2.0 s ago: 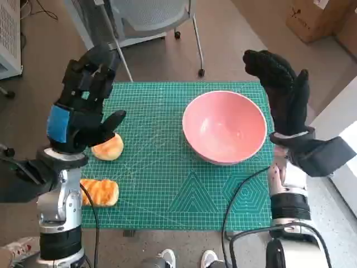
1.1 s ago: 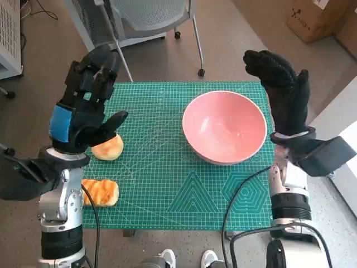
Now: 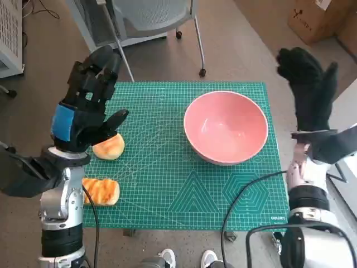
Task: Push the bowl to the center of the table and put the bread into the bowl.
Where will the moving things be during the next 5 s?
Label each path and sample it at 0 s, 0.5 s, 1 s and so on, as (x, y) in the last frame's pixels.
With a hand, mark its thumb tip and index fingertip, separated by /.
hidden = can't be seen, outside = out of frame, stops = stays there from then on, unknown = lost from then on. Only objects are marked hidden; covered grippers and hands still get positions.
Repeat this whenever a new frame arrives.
pink bowl: (224, 128) (224, 128) (223, 128) (215, 130) (197, 135) (189, 137) (182, 140) stops
left robot hand: (127, 112)/(117, 55) (126, 112)/(115, 54) (126, 113)/(114, 55) (120, 114)/(107, 57) (115, 117)/(101, 64) (113, 120)/(98, 67) (110, 124)/(95, 71) (105, 130)/(91, 76) (105, 157)/(101, 89) (101, 185)/(111, 120) (92, 202)/(115, 157)
right robot hand: (334, 64)/(285, 51) (332, 74)/(301, 69) (304, 92)/(279, 91) (278, 97)/(255, 98) (255, 94)/(233, 96) (247, 89)/(226, 93) (240, 85)/(218, 89) (271, 57)/(238, 54) (288, 47)/(235, 37) (284, 48)/(230, 39) (280, 48)/(226, 39)

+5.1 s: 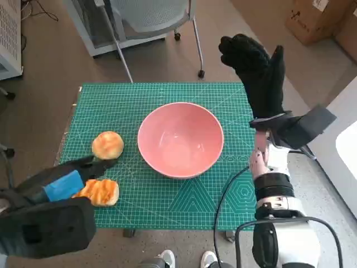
long striped bread: (94, 192) (94, 192) (94, 192) (95, 189) (97, 182) (100, 154) (133, 119) (158, 116) (170, 129) (177, 138) (184, 143)
left robot hand: (90, 204)/(116, 162) (96, 205)/(109, 167) (101, 207)/(111, 168) (102, 204)/(115, 167) (99, 198)/(118, 165) (103, 172)/(122, 137) (132, 135)/(157, 105) (152, 130)/(179, 111) (158, 137)/(187, 123) (155, 139)/(188, 115) (149, 136)/(181, 97)
right robot hand: (280, 47)/(225, 39) (278, 47)/(223, 39) (281, 46)/(225, 38) (285, 45)/(228, 37) (289, 43)/(231, 35) (289, 44)/(232, 36) (288, 45)/(231, 38) (292, 47)/(234, 38) (297, 55)/(241, 43) (300, 58)/(245, 46) (295, 59)/(240, 47)

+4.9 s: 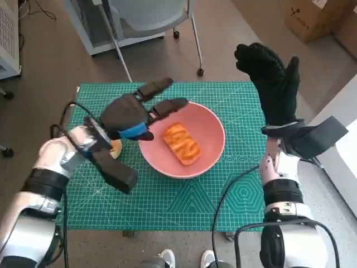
round bread bun: (108, 146) (108, 146) (108, 146) (108, 146) (108, 146) (108, 146) (107, 144) (105, 133) (102, 122) (125, 120) (164, 125)
left robot hand: (152, 137)/(187, 102) (125, 128)/(141, 69) (95, 142)/(101, 80) (96, 160)/(106, 102) (103, 167)/(114, 118) (108, 164)/(122, 125) (110, 160)/(127, 130) (109, 149)/(124, 121) (109, 137)/(120, 111) (129, 136)/(143, 113) (164, 142)/(184, 122)
right robot hand: (295, 59)/(241, 47) (291, 58)/(236, 47) (284, 59)/(230, 51) (283, 59)/(229, 51) (286, 59)/(231, 51) (294, 63)/(239, 53) (300, 69)/(245, 58) (297, 70)/(242, 59) (293, 71)/(239, 60) (289, 72)/(236, 61) (286, 74)/(234, 63)

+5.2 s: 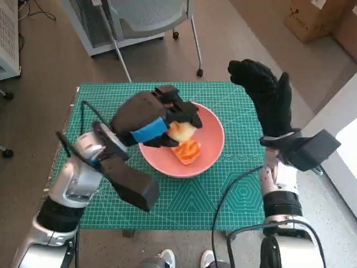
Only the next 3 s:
round bread bun: (180, 127) (181, 133) (173, 160) (173, 157) stops
left robot hand: (177, 144)/(200, 126) (177, 150)/(203, 124) (171, 149)/(201, 101) (144, 130)/(148, 63) (115, 115)/(100, 43) (104, 116)/(89, 47) (106, 118)/(96, 52)
right robot hand: (285, 74)/(233, 64) (288, 78)/(235, 66) (289, 78)/(237, 65) (291, 75)/(237, 62) (289, 70)/(234, 57) (287, 66)/(231, 53) (287, 65)/(231, 53)

